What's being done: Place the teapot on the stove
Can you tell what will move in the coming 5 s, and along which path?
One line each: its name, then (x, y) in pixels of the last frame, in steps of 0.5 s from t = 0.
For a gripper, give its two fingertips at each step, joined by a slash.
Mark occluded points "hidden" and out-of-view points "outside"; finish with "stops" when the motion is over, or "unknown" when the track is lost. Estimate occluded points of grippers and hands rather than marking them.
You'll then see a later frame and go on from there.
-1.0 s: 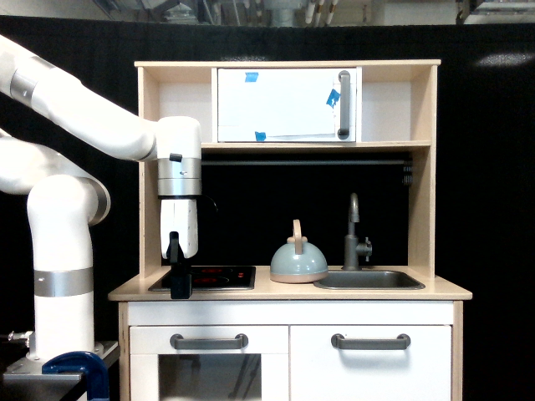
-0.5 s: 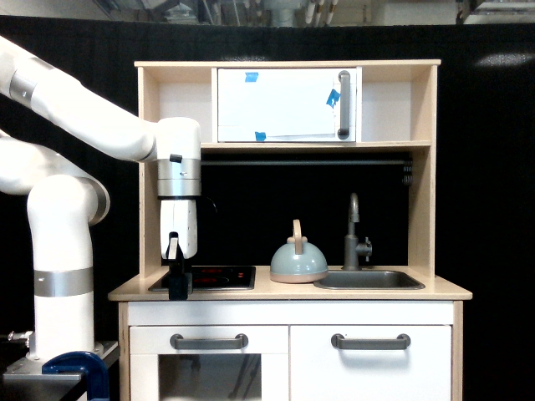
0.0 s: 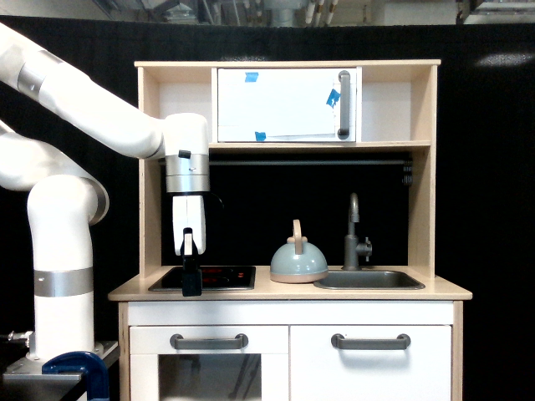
light blue toy teapot: (298, 258) (298, 258) (298, 258) (298, 258) (298, 258) (298, 258) (298, 258) (298, 258) (298, 258) (297, 258) (269, 256)
gripper: (196, 281)/(193, 290) (219, 271)/(237, 278) (252, 257)/(289, 262) (267, 253)/(312, 255) (270, 245)/(314, 251) (271, 239)/(313, 246) (272, 235)/(314, 242) (276, 230)/(316, 236) (293, 234)/(301, 236) (299, 237)/(299, 237) (292, 225)/(292, 225)

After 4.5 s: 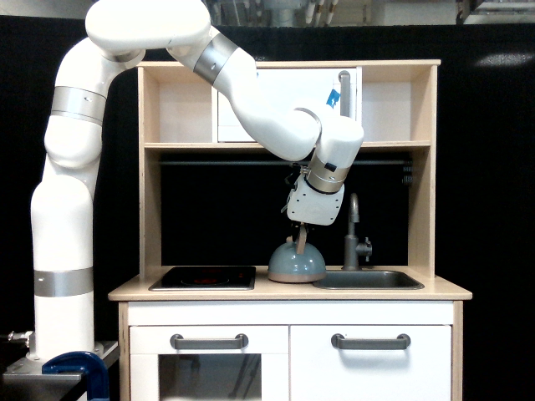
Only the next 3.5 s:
light blue toy teapot: (297, 258) (269, 256) (242, 254) (215, 252) (209, 254) (202, 256) (205, 260) (205, 260)
gripper: (299, 237)/(299, 237) (292, 225)/(292, 225) (257, 219)/(257, 219) (221, 229)/(221, 229) (207, 234)/(207, 234) (193, 228)/(224, 233) (189, 228)/(228, 234) (189, 221)/(229, 228)

